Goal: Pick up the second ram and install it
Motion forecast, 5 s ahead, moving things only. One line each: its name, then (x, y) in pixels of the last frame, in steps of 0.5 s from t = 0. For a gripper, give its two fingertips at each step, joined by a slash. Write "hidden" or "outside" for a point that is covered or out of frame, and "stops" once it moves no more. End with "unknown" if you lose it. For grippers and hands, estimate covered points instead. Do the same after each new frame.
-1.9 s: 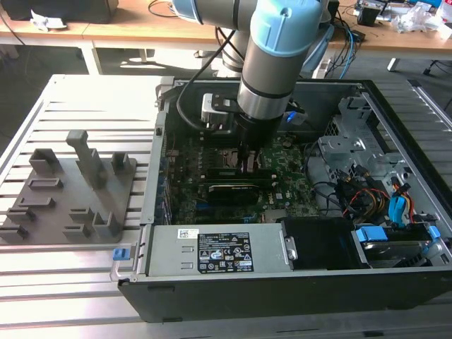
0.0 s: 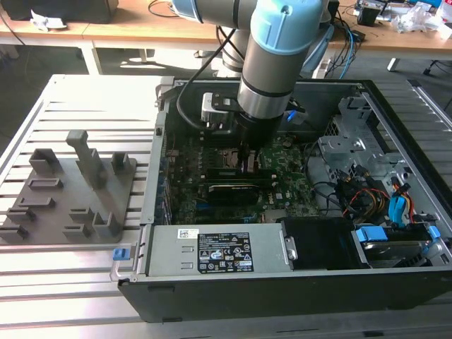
gripper: (238, 183)/(238, 185) (238, 183)/(238, 185) (238, 184)/(238, 186) (238, 187)/(238, 188) (238, 184)/(238, 189) (239, 172)/(239, 175) (239, 171)/(239, 172) (240, 171)/(240, 172) (259, 174)/(259, 174) (266, 177)/(266, 178) (265, 179)/(265, 179)

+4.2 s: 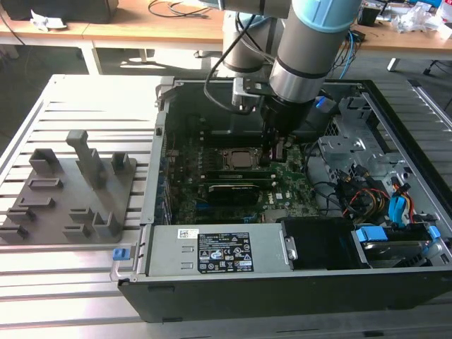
gripper: (264, 175)/(264, 175) (265, 180)/(265, 180) (263, 178)/(263, 178) (243, 179)/(243, 180) (222, 182)/(222, 182) (216, 180)/(216, 180) (214, 176)/(214, 176) (212, 179)/(212, 180) (211, 181)/(211, 182) (214, 181)/(214, 182) (231, 181)/(231, 181)

